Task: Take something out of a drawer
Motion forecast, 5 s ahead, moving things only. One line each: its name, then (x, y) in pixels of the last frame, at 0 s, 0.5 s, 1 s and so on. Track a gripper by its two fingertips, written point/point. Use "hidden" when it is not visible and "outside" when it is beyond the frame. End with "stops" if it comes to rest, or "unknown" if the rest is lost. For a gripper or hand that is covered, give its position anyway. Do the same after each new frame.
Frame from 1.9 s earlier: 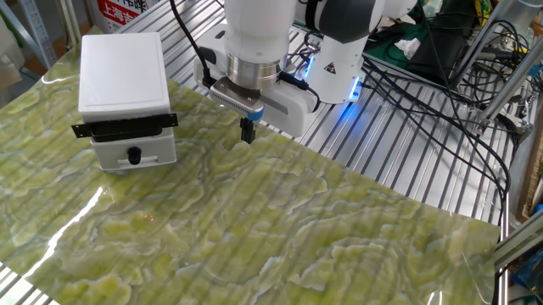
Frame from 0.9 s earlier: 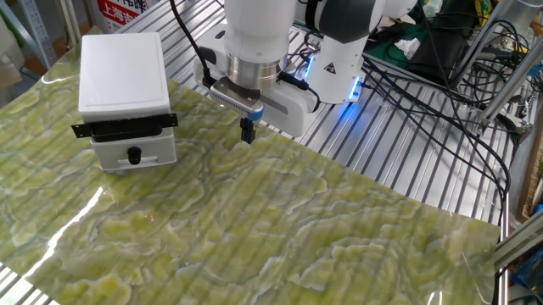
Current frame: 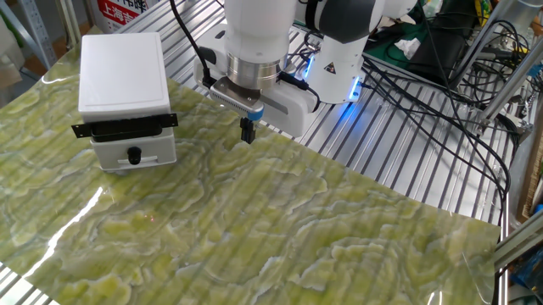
gripper: (247, 140)/(247, 140) (247, 140)/(247, 140) (248, 140)/(248, 140) (239, 144)/(239, 144) (232, 146)/(232, 146) (220, 149)/(220, 149) (220, 149)/(220, 149) (220, 149)/(220, 149) (220, 150)/(220, 150) (215, 151)/(215, 151) (210, 152)/(210, 152)

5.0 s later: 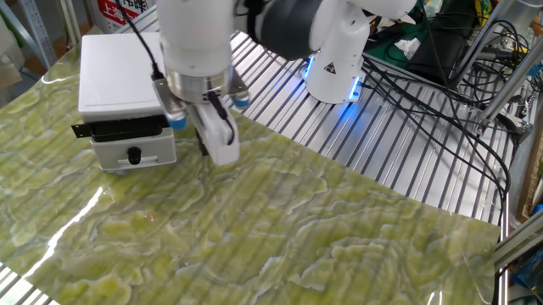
gripper: (205, 152)/(205, 152) (191, 152)/(191, 152) (177, 151)/(177, 151) (163, 150)/(163, 150) (159, 150)/(159, 150) (158, 150)/(158, 150) (158, 150)/(158, 150) (158, 150)/(158, 150) (145, 134)/(162, 166) (133, 132)/(150, 164) (132, 132)/(148, 164)

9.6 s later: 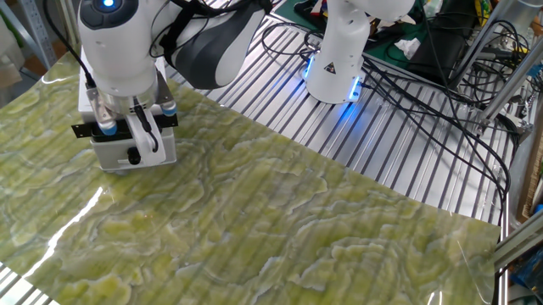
white drawer with black bar handle: (126, 108) (126, 108) (126, 108) (126, 108) (126, 110) (126, 113) (127, 117) (128, 121) (130, 126) stops
gripper: (135, 127)/(149, 161) (134, 128)/(149, 161) (136, 131)/(150, 163) (139, 133)/(153, 165) (141, 134)/(155, 166) (144, 136)/(157, 169) (148, 139)/(160, 172) (152, 144)/(163, 178) (157, 148)/(168, 182) (160, 154)/(170, 189) (162, 155)/(172, 191)

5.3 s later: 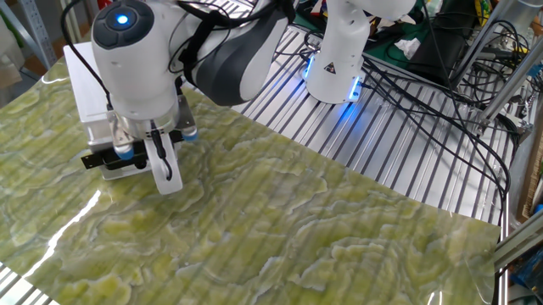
white plastic drawer cabinet: (122, 109) (122, 109) (122, 109) (122, 109) (122, 109) (122, 109) (119, 113) (117, 115) (117, 115) (115, 118) (113, 121)
white drawer with black bar handle: (131, 129) (131, 129) (131, 129) (131, 129) (131, 129) (131, 129) (133, 132) (134, 135) (137, 139) (142, 142) (145, 146)
small wooden block: hidden hidden hidden hidden hidden (147, 123) hidden hidden hidden (156, 136) hidden
gripper: (159, 152)/(170, 188) (151, 151)/(162, 187) (149, 146)/(160, 181) (144, 130)/(156, 165) (135, 127)/(149, 161) (134, 130)/(148, 163) (136, 136)/(150, 169) (141, 140)/(155, 173) (147, 142)/(159, 176) (156, 145)/(167, 179) (163, 147)/(172, 181)

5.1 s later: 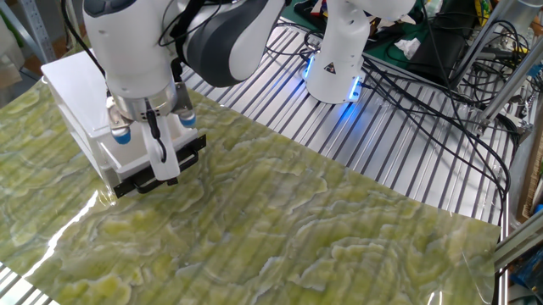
gripper: (163, 146)/(172, 181) (160, 134)/(170, 168) (148, 118)/(160, 151) (143, 111)/(152, 144) (137, 103)/(133, 137) (140, 104)/(129, 137) (145, 106)/(123, 136) (149, 108)/(122, 135) (159, 114)/(123, 136) (169, 123)/(129, 139) (172, 126)/(132, 141)

